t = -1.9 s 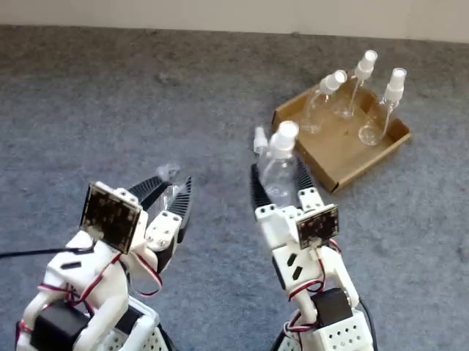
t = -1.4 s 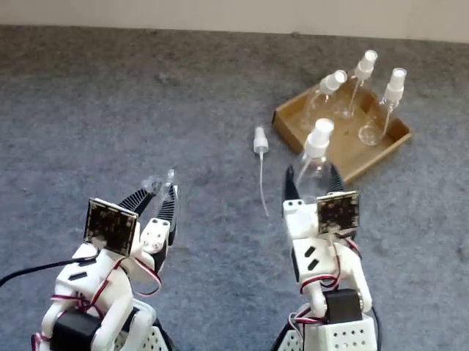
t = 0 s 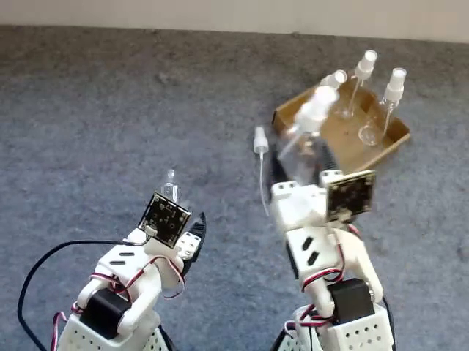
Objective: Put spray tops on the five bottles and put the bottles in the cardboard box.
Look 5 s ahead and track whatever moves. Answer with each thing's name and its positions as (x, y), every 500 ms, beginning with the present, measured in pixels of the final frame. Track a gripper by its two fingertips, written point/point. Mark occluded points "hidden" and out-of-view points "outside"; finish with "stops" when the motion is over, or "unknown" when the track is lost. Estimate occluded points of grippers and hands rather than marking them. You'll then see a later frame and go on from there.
clear bottle with white spray top: (305, 142) (240, 165) (225, 174) (226, 175) (226, 178) (224, 181) (222, 183) (233, 184) (282, 167) (342, 144) (360, 123)
left gripper: (186, 207)/(202, 213) (212, 223)/(225, 228) (217, 225)/(230, 230) (214, 217)/(226, 223) (209, 207)/(219, 212) (207, 207)/(218, 211) (225, 227)/(236, 233) (216, 219)/(227, 224) (214, 211)/(223, 217) stops
right gripper: (273, 146)/(320, 139) (212, 172)/(259, 157) (195, 182)/(241, 162) (195, 182)/(241, 162) (194, 183)/(241, 164) (193, 186)/(238, 166) (192, 186)/(234, 164) (203, 182)/(236, 157) (252, 161)/(289, 144) (315, 133)/(355, 129) (338, 112)/(375, 114)

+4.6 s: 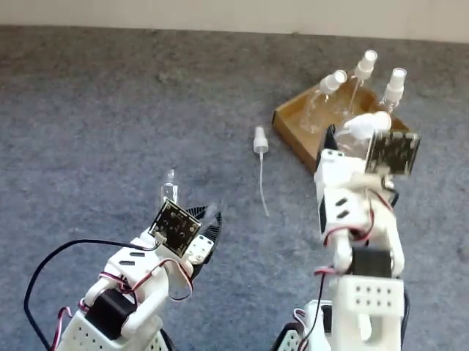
clear bottle with white spray top: (358, 137) (361, 119) (350, 128) (349, 127) (347, 123) (350, 120) (354, 118) (355, 118) (356, 119) (356, 120) (354, 122)
clear bottle with white spray top: (383, 110) (383, 110) (383, 110) (383, 110) (383, 110) (383, 110) (383, 110) (386, 112) (391, 114) (393, 116) (388, 117)
left gripper: (213, 207)/(221, 212) (213, 211)/(220, 216) (213, 211)/(220, 216) (213, 211)/(220, 216) (213, 211)/(220, 216) (213, 211)/(220, 216) (213, 211)/(220, 216) (209, 204)/(216, 209) (204, 195)/(212, 200) (200, 189)/(208, 192) (197, 188)/(205, 191)
right gripper: (332, 125)/(372, 126) (339, 109)/(376, 111) (329, 123)/(364, 123) (329, 121)/(363, 121) (328, 116)/(361, 116) (331, 114)/(364, 114) (334, 112)/(367, 112) (335, 111)/(372, 113) (336, 111)/(377, 113) (338, 108)/(384, 111) (348, 92)/(395, 97)

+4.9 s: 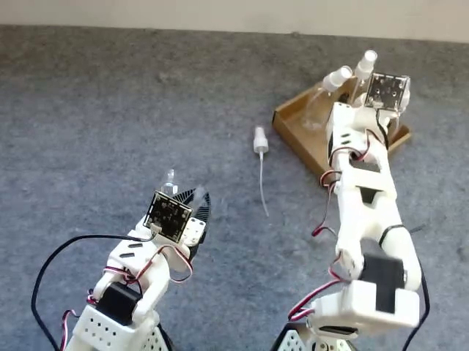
clear open bottle: (170, 210) (170, 210) (170, 210) (170, 210) (170, 210) (169, 210) (169, 211) (180, 199) (194, 184) (216, 174) (270, 186)
left gripper: (200, 189)/(208, 192) (186, 184)/(195, 186) (145, 177)/(154, 178) (104, 170)/(114, 170) (72, 173)/(82, 172) (53, 190)/(63, 189) (35, 207)/(44, 206) (31, 211)/(40, 210) (31, 211)/(40, 209) (32, 210)/(42, 208) (40, 205)/(49, 204)
right gripper: (345, 94)/(392, 99) (358, 83)/(405, 89) (303, 116)/(350, 113) (248, 148)/(295, 137) (205, 175)/(251, 158) (181, 191)/(223, 176) (157, 207)/(195, 194) (163, 197)/(198, 185) (177, 182)/(209, 170) (198, 172)/(229, 161) (252, 186)/(285, 174)

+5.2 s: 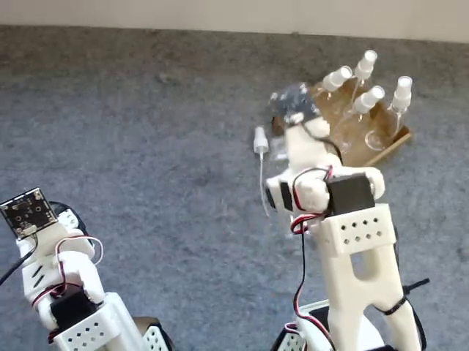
clear open bottle: (292, 190) (307, 235) hidden hidden hidden (305, 238) (305, 238) (305, 238) hidden hidden hidden
left gripper: (42, 203)/(52, 202) (42, 203)/(52, 202) (42, 203)/(52, 202) (42, 203)/(52, 202) (42, 203)/(52, 202) (42, 203)/(52, 202) (42, 203)/(52, 202) (42, 203)/(52, 202) (53, 201)/(63, 200) (71, 197)/(81, 196) (105, 205)/(116, 206)
right gripper: (274, 192)/(308, 180) (291, 239)/(322, 226) (296, 255)/(326, 241) (296, 254)/(328, 240) (294, 249)/(328, 234) (289, 241)/(323, 227) (287, 239)/(321, 225) (288, 241)/(318, 228) (289, 233)/(320, 221) (290, 219)/(324, 209) (289, 213)/(326, 208)

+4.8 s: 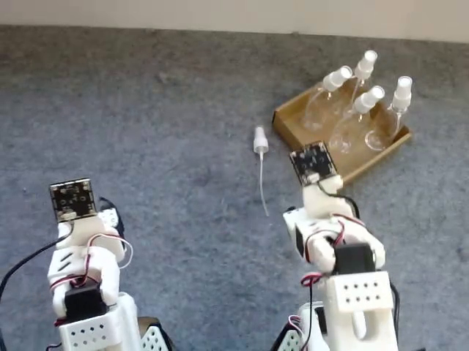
left gripper: (90, 197)/(100, 197) (128, 216)/(138, 218) (121, 216)/(134, 219) (163, 196)/(176, 199) (194, 165)/(209, 170) (207, 135)/(227, 143) (224, 135)/(244, 141) (240, 135)/(261, 139) (247, 139)/(267, 141) (253, 142)/(270, 145) (252, 140)/(265, 143)
right gripper: (290, 210)/(327, 205) (288, 217)/(324, 212) (286, 216)/(322, 212) (286, 216)/(324, 212) (295, 214)/(333, 212) stops

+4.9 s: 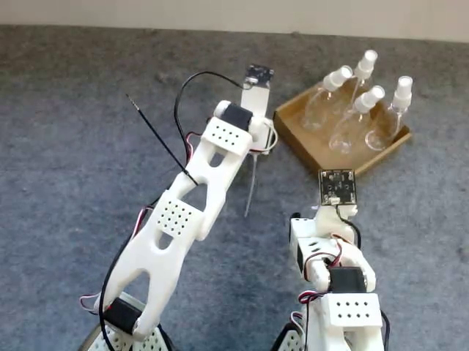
clear open bottle: (319, 233) (319, 233) (319, 233) (308, 226) (291, 214) (265, 202) (246, 192) (241, 182) stops
white spray top with tube: (255, 157) (252, 151) (249, 146) (240, 132) (227, 113) (202, 117) (171, 129) (179, 114) (219, 98) (249, 86) (257, 80)
left gripper: (253, 142)/(265, 144) (250, 134)/(264, 136) (248, 125)/(263, 129) (240, 108)/(259, 113) (229, 84)/(252, 92) (198, 85)/(228, 98) (162, 100)/(197, 117) (165, 91)/(202, 103) (202, 77)/(242, 89) (231, 64)/(272, 76) (240, 58)/(281, 69)
right gripper: (295, 214)/(333, 212) (295, 214)/(333, 212) (295, 214)/(333, 212) (284, 207)/(322, 203) (265, 196)/(302, 188) (240, 193)/(275, 180) (224, 181)/(257, 164) (221, 168)/(258, 150) (220, 171)/(256, 148) stops

